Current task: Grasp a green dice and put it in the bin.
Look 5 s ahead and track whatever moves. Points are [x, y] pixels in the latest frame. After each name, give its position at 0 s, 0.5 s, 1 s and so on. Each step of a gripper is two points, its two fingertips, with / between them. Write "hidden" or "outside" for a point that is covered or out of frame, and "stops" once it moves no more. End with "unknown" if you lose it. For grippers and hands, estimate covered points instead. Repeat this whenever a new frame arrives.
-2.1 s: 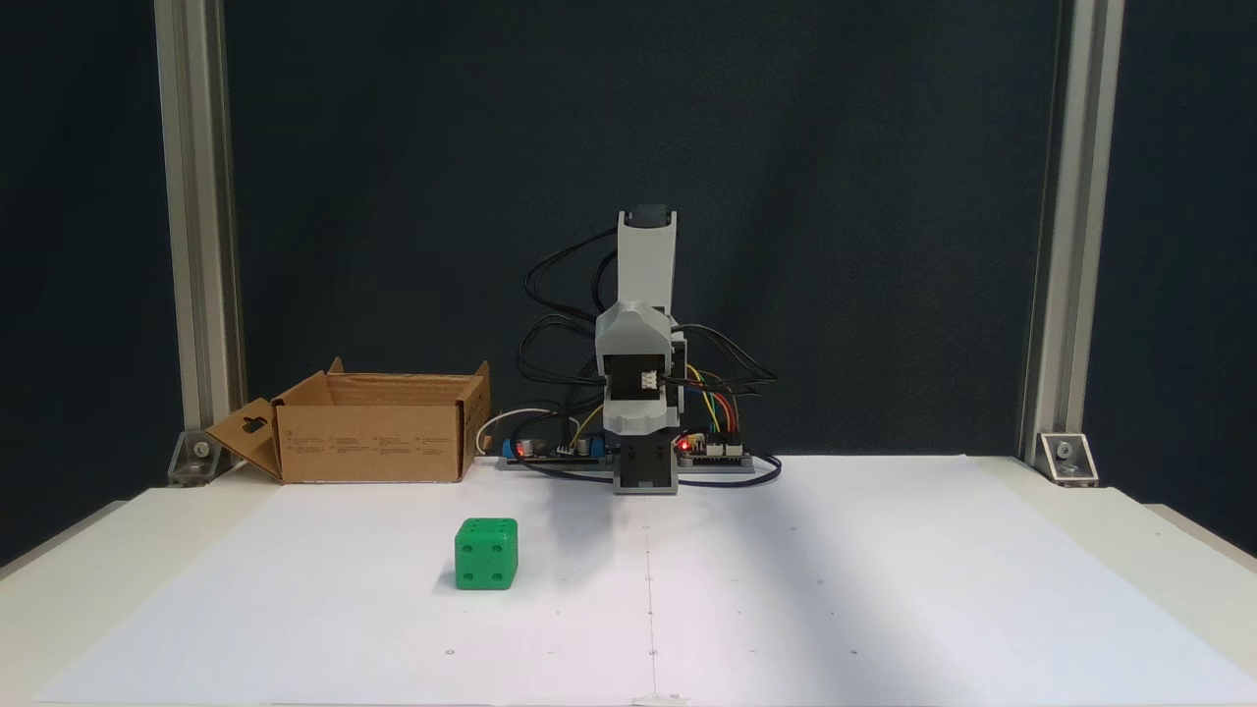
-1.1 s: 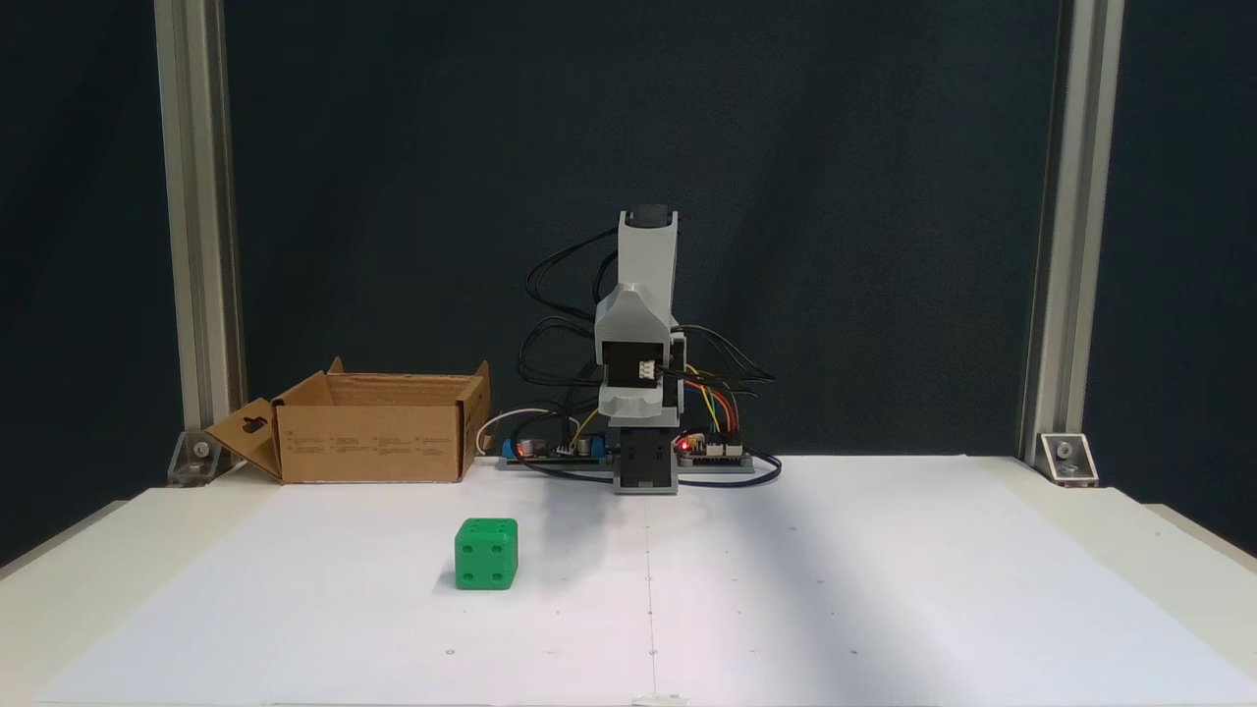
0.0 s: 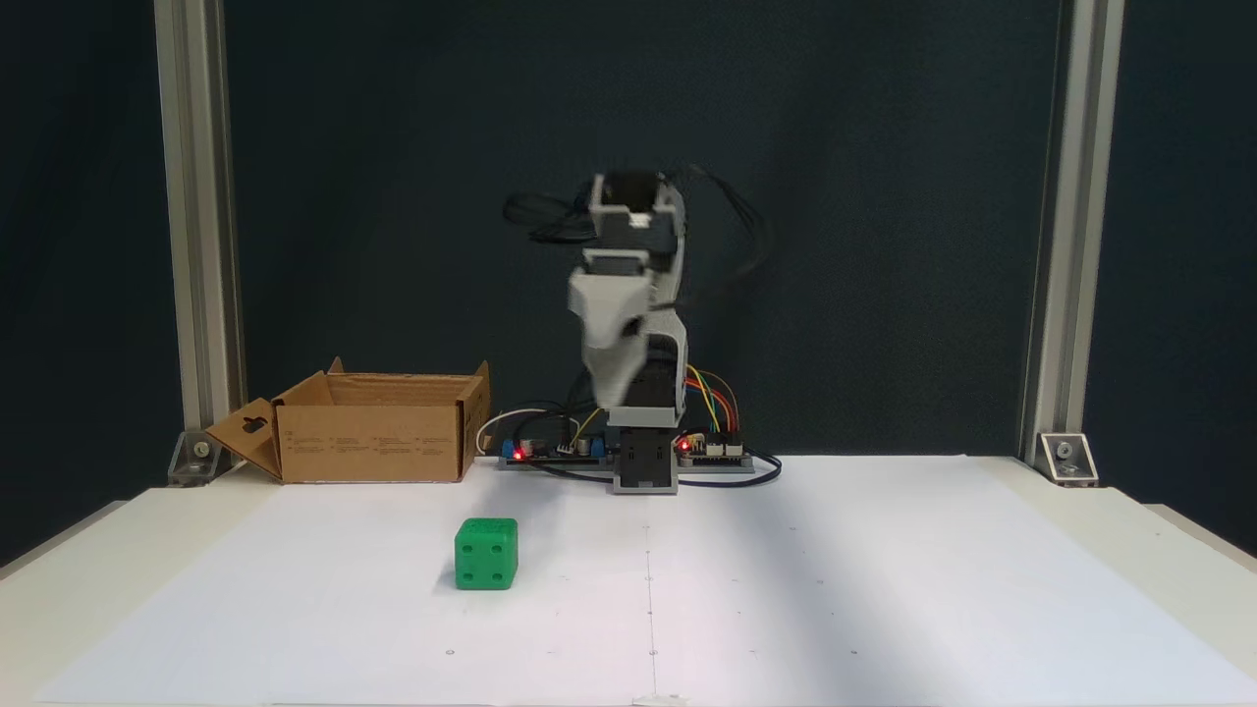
gray robot gripper: [609, 401]/[615, 399] [560, 393]/[572, 392] [543, 386]/[555, 386] [520, 418]/[535, 415] [507, 407]/[526, 408] [496, 424]/[518, 423] [485, 449]/[509, 444] [474, 474]/[501, 465] [470, 511]/[498, 495] [474, 538]/[500, 520] [478, 557]/[500, 538]

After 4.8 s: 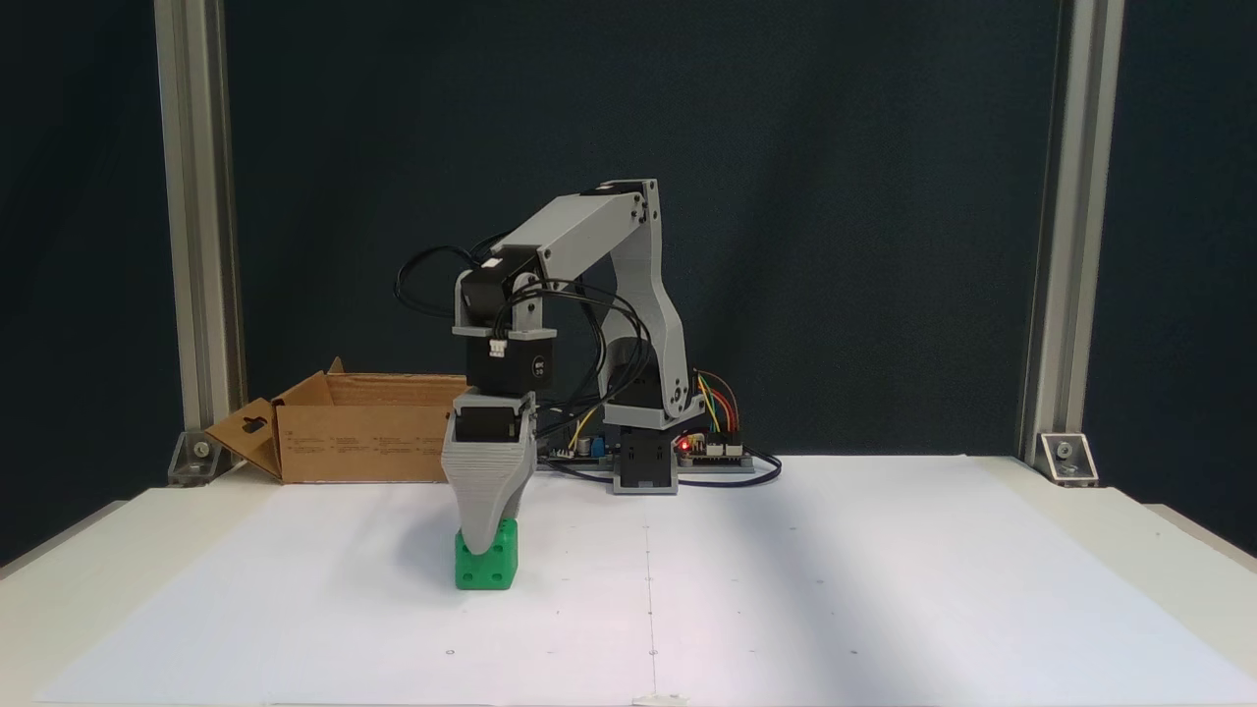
green dice: [487, 554] [487, 554] [487, 554] [489, 515] [493, 450] [497, 385] [416, 338] [364, 335] [370, 353] hidden hidden
gray robot gripper: [477, 552]/[501, 534] [479, 565]/[499, 543] [473, 574]/[495, 550] [472, 538]/[497, 516] [477, 472]/[503, 457] [481, 405]/[510, 397] [385, 345]/[435, 357] [328, 334]/[387, 356] [339, 357]/[395, 374] [336, 363]/[401, 381] [306, 334]/[375, 369]

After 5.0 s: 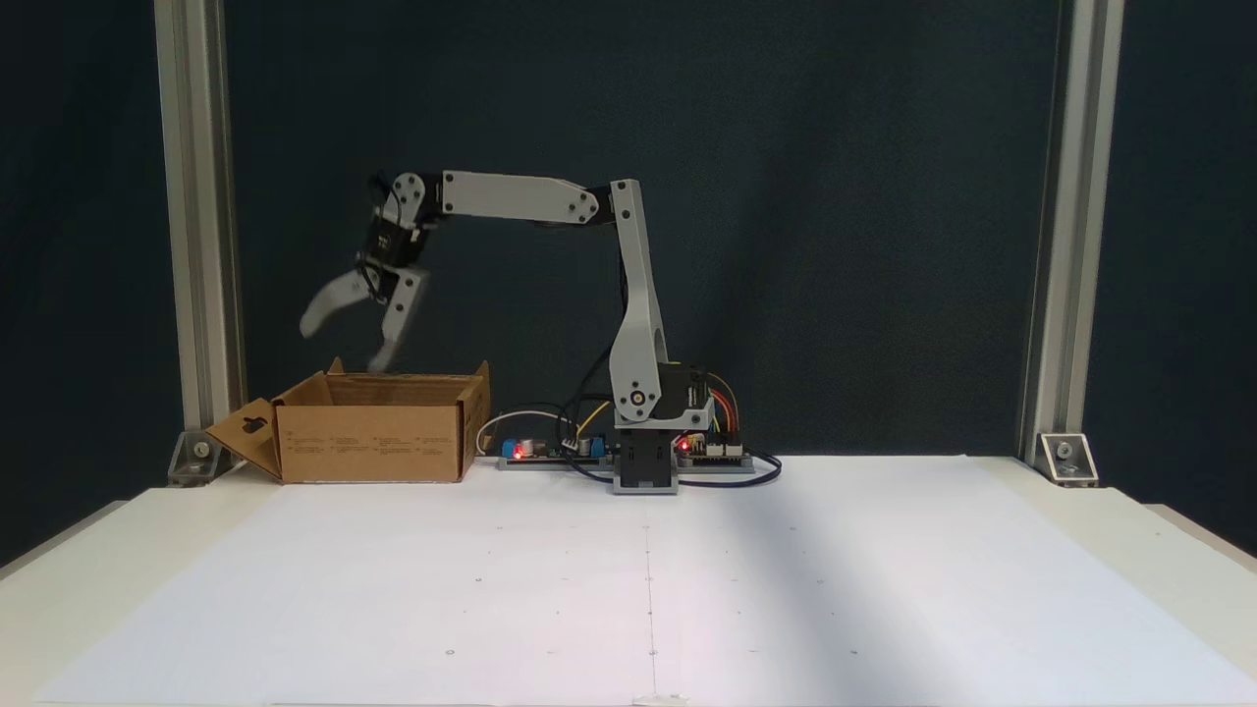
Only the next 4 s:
gray robot gripper: [306, 334]/[375, 369] [265, 242]/[332, 308] [412, 132]/[460, 249] [628, 173]/[632, 283] [628, 426]/[632, 422] [632, 481]/[636, 481] [628, 515]/[632, 534] [628, 335]/[633, 445] [648, 324]/[650, 436]

